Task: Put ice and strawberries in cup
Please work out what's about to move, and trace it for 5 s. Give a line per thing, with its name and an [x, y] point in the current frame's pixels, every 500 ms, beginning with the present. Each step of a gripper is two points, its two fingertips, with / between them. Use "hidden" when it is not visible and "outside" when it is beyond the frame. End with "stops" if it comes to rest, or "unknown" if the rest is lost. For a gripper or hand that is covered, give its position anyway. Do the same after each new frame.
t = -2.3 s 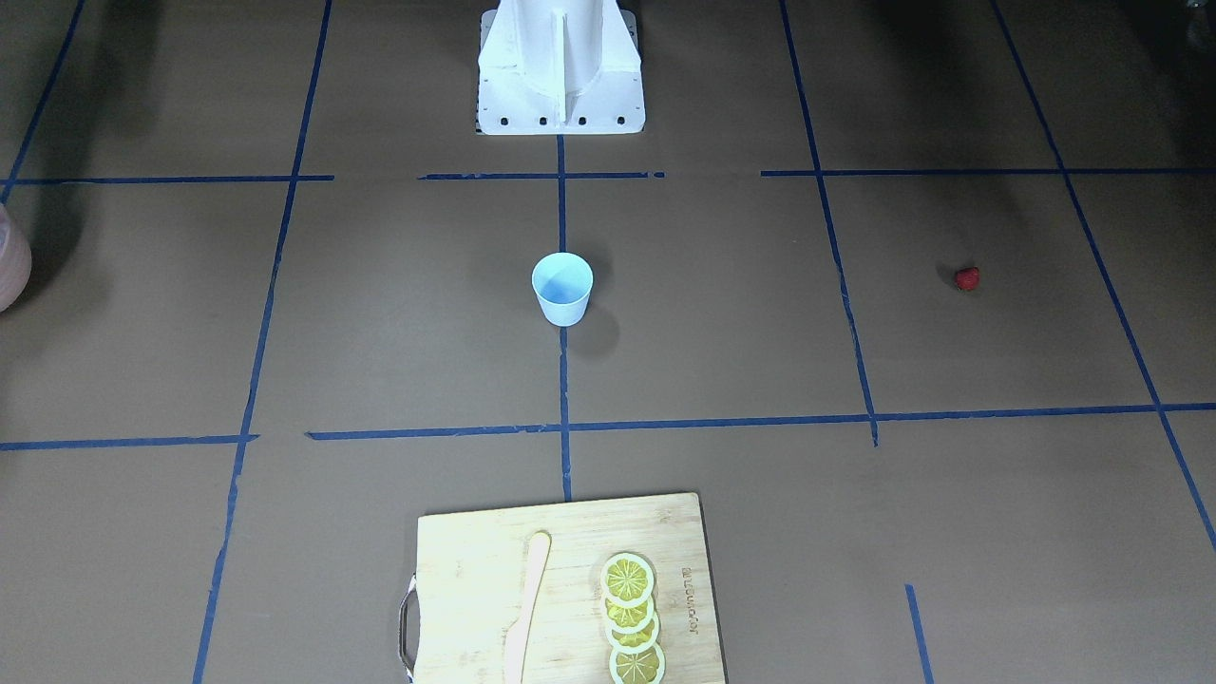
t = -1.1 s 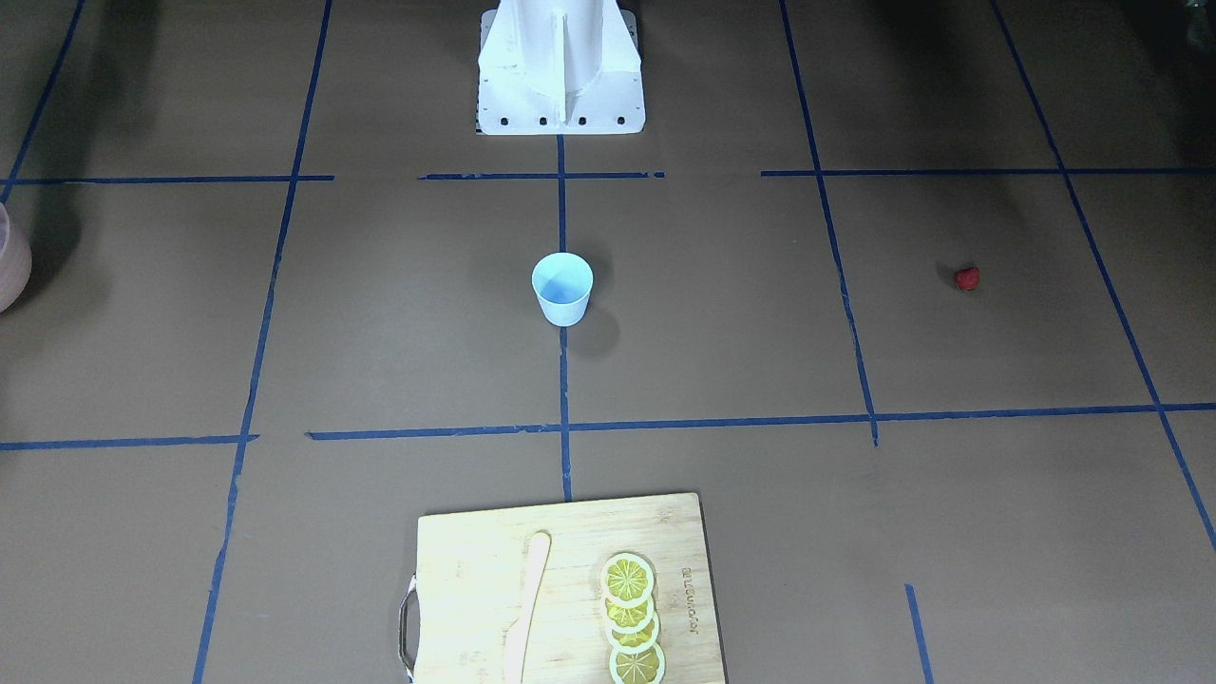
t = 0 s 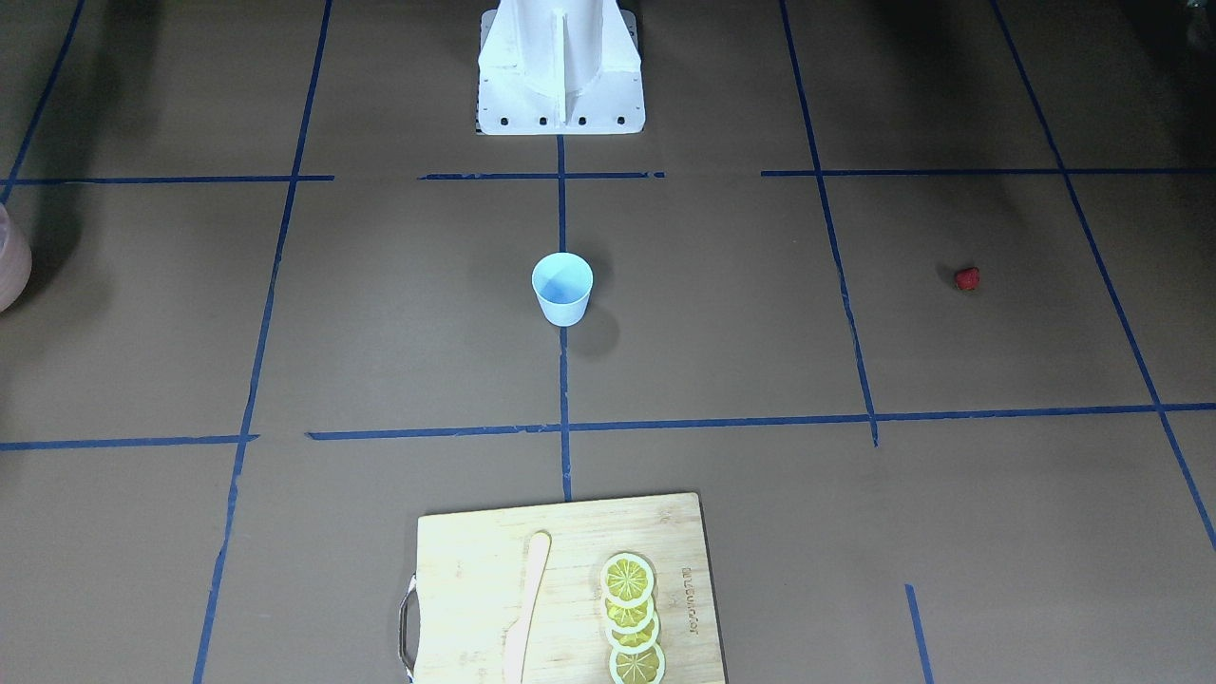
clear ice cube: hidden hidden hidden hidden hidden [49, 238] [222, 240] [396, 243] [562, 246] [561, 270] [562, 284]
black two-finger gripper: outside outside outside outside outside [34, 242]/[60, 240] [209, 244]/[234, 243] [384, 247]/[408, 246] [551, 250]/[574, 250] [548, 272]/[570, 272] [535, 270]/[585, 270]

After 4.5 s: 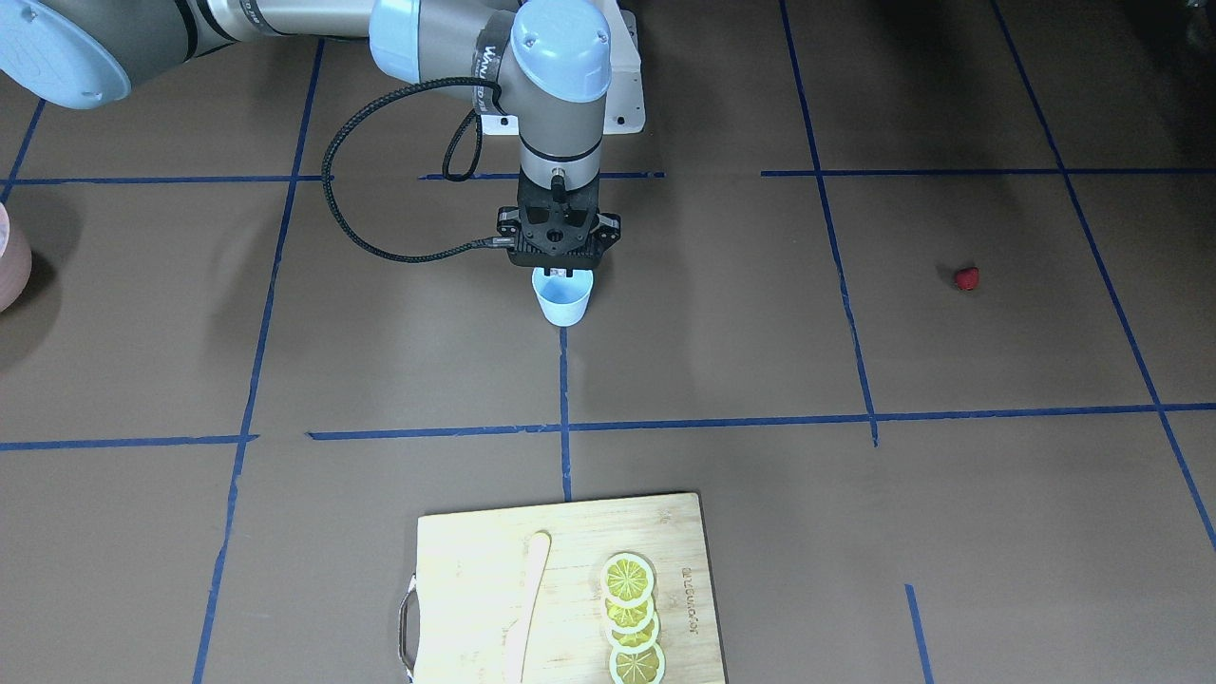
clear ice cube: [560, 272] [562, 285] [564, 298] stops
black two-finger gripper: [547, 274]/[570, 274] [534, 270]/[586, 270] [520, 266]/[601, 266] [433, 274]/[518, 271] [260, 260]/[318, 256] [74, 243]/[101, 237] outside outside outside outside outside

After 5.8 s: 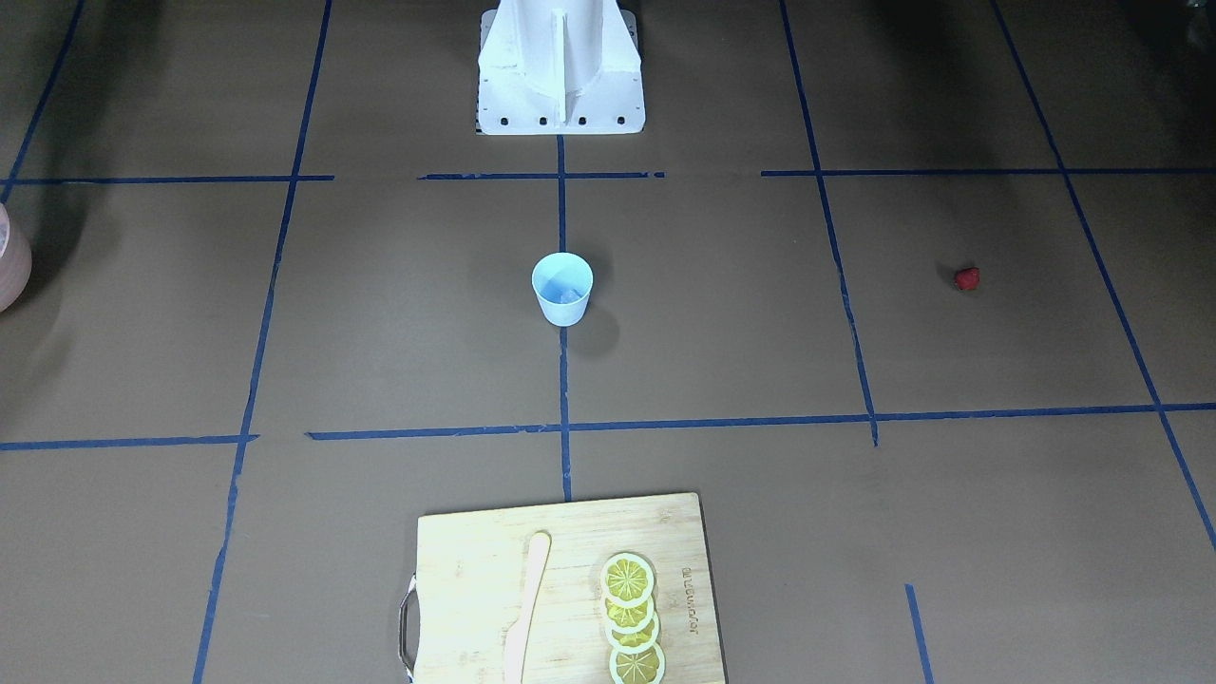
clear ice cube: hidden hidden hidden hidden hidden hidden hidden hidden hidden [321, 228] [486, 237]
black two-finger gripper: outside outside outside outside outside outside outside outside outside [306, 230]/[338, 228] [471, 239]/[502, 238]

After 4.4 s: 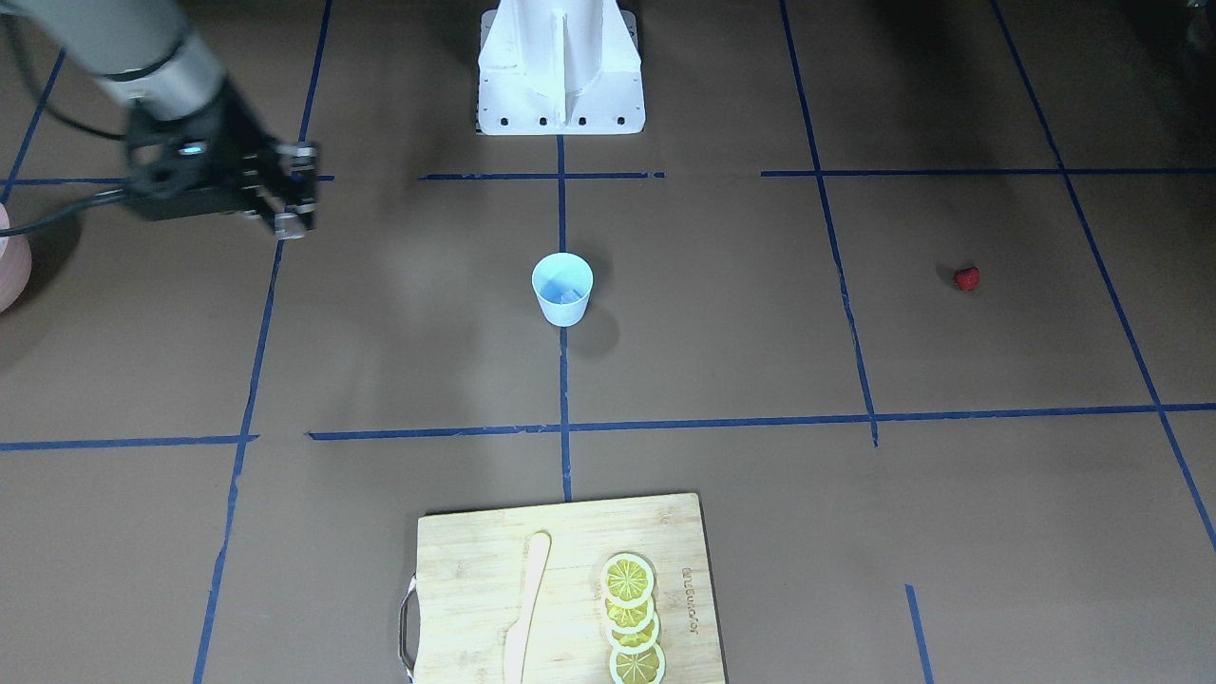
clear ice cube: [289, 226] [454, 235] [570, 244] [568, 251] [566, 259] [562, 286] [560, 296] stops
black two-finger gripper: [274, 228]/[306, 226] [438, 237]/[470, 236] [554, 245]/[585, 245] [553, 253]/[583, 253] [550, 260]/[582, 260] [525, 249]/[591, 248] [435, 263]/[519, 256] [302, 293]/[393, 277] [106, 275]/[169, 262] [0, 262]/[46, 253] outside

